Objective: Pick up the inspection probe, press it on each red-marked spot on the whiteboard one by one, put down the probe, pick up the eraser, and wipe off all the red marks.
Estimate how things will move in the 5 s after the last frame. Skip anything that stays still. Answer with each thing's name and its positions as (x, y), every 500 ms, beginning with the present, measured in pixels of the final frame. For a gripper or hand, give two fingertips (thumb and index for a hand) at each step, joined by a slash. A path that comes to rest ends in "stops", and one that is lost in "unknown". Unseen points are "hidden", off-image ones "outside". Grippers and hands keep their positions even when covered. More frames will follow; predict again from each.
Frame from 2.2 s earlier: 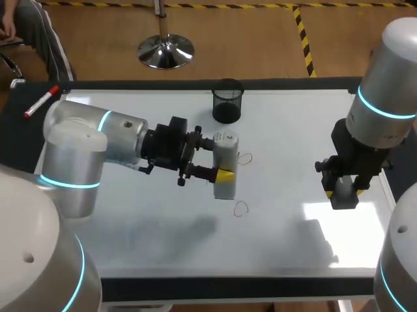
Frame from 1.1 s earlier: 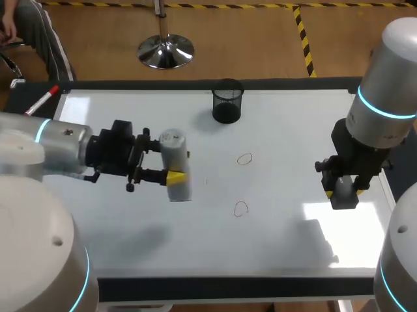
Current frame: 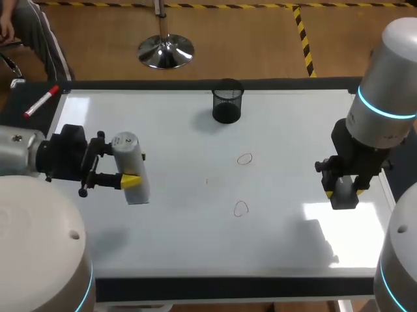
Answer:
dark grey eraser: (343, 190) (343, 190) (343, 190) (341, 196) (326, 214) (296, 219) (262, 218) (236, 220) (211, 222) (202, 221) (209, 221)
human hand: (5, 36)/(10, 40) (7, 38)/(9, 45) (3, 42)/(4, 47) (1, 39)/(3, 45) (1, 37)/(3, 43) (1, 36)/(4, 41) stops
robot's right gripper: (328, 196)/(349, 196) (328, 196)/(348, 196) (328, 196)/(348, 196) (327, 201)/(347, 201) (313, 218)/(334, 218) (285, 224)/(305, 225) (251, 223)/(271, 222) (223, 227)/(243, 224) (202, 228)/(221, 225) (191, 228)/(210, 225) (198, 227)/(217, 225)

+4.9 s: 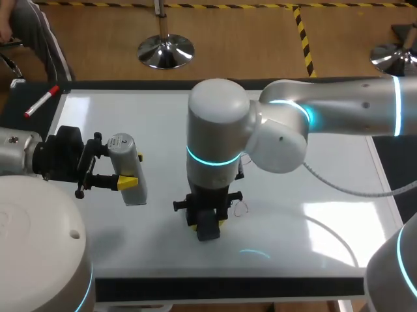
dark grey eraser: (207, 222) (220, 214) (239, 211) (258, 209) (266, 208) (255, 210) (241, 211) (235, 213) (246, 212) (266, 211) (288, 209)
robot's right gripper: (196, 229)/(215, 226) (210, 222)/(228, 220) (225, 217)/(244, 216) (248, 215)/(266, 215) (261, 215)/(279, 215) (246, 217)/(264, 217) (229, 217)/(248, 216) (223, 220)/(242, 218) (234, 219)/(252, 218) (255, 218)/(274, 218) (276, 215)/(295, 215)

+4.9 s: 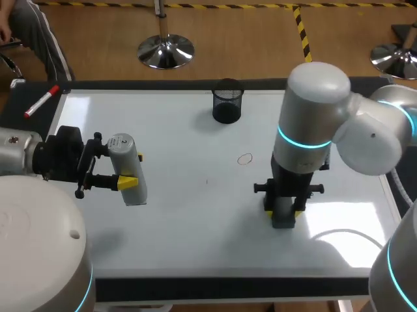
silver inspection probe: (128, 170) (128, 170) (128, 170) (128, 170) (128, 170) (139, 161) (156, 151) (178, 143) (198, 133) (216, 128) (229, 126)
dark grey eraser: (283, 210) (305, 202) (316, 196) (319, 194) stops
robot's left gripper: (142, 158)/(138, 177) (142, 158)/(138, 177) (142, 158)/(138, 177) (142, 158)/(138, 177) (142, 158)/(138, 177) (149, 153)/(145, 172) (168, 139)/(164, 156) (192, 133)/(188, 150) (211, 124)/(207, 140) (229, 119)/(224, 134) (244, 117)/(239, 132)
robot's right gripper: (271, 216)/(290, 216) (293, 210)/(312, 210) (304, 201)/(323, 201) stops

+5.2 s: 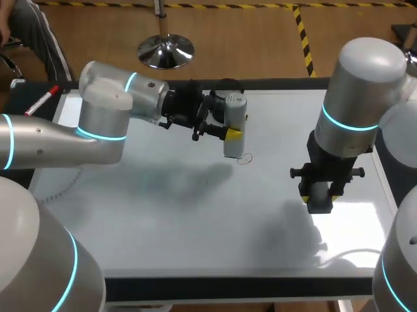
silver inspection probe: (235, 125) (240, 129) (242, 131) (244, 133) (244, 135) (245, 135) (245, 135) (245, 135) (245, 135) (245, 133) (245, 126)
robot's left gripper: (248, 117)/(243, 132) (253, 121)/(249, 136) (255, 123)/(250, 137) (256, 125)/(252, 139) (256, 127)/(252, 141) (257, 127)/(253, 141) (257, 127)/(253, 141) (257, 127)/(253, 141) (257, 127)/(253, 141) (258, 127)/(254, 141) (259, 119)/(255, 133)

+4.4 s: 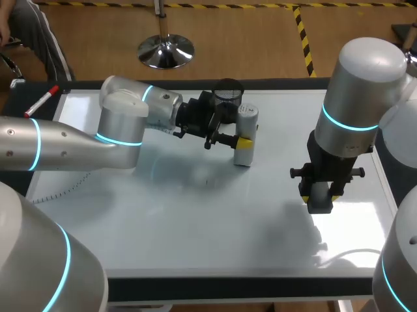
silver inspection probe: (246, 135) (245, 127) (242, 119) (234, 114) (220, 109) (203, 106) (182, 103) (165, 104) (159, 106) stops
human hand: (2, 40)/(4, 45) (2, 40)/(4, 45) (2, 39)/(4, 45) (2, 39)/(4, 44) (2, 36)/(4, 41) (1, 29)/(2, 34) outside (0, 23)/(1, 28) (0, 24)/(2, 29) (1, 25)/(4, 30) (2, 27)/(6, 31)
robot's left gripper: (258, 127)/(254, 141) (260, 121)/(255, 135) (255, 112)/(250, 126) (250, 108)/(245, 122) (233, 99)/(227, 113) (218, 97)/(212, 111) (194, 92)/(189, 106) (176, 95)/(171, 110) (171, 99)/(165, 114) stops

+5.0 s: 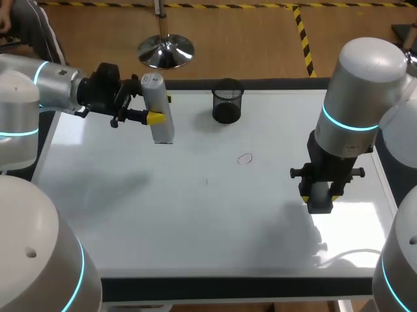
dark grey eraser: (319, 194) (309, 185) (296, 176) (272, 169) (250, 164) (235, 162) (228, 163) (227, 164) (237, 162) (257, 157) (247, 151)
robot's right gripper: (306, 201)/(326, 201) (306, 193)/(325, 193) (285, 182)/(304, 182) (261, 176)/(279, 175) (240, 172)/(257, 171) (219, 169)/(237, 168) (213, 170)/(230, 169) (217, 172)/(234, 171) (228, 170)/(244, 170) (248, 164)/(265, 165) (239, 158)/(255, 159)

